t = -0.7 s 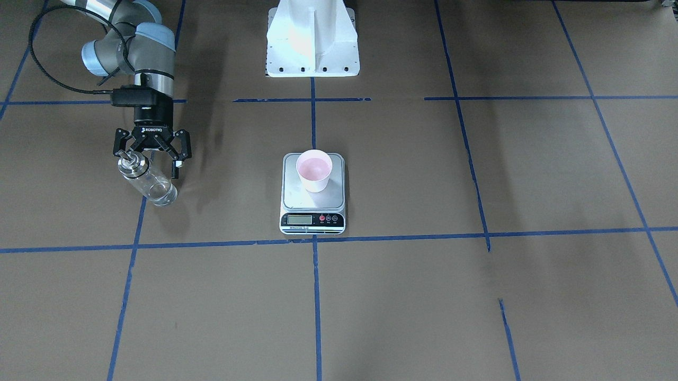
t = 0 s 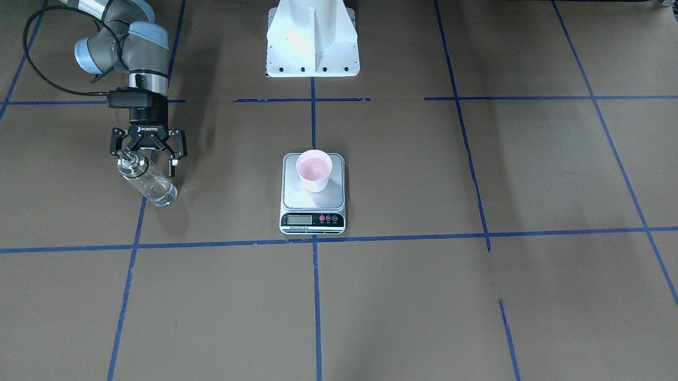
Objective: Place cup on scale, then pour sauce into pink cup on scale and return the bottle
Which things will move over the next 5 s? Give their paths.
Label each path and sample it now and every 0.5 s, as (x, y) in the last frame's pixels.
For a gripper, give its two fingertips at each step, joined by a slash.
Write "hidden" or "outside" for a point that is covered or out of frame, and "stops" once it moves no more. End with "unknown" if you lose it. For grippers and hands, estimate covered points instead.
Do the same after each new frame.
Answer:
robot's right gripper: (170, 178)/(129, 178) (168, 169)/(128, 170) (167, 158)/(127, 160) (159, 140)/(118, 144) (141, 127)/(98, 132) (84, 144)/(36, 150) outside outside outside outside outside

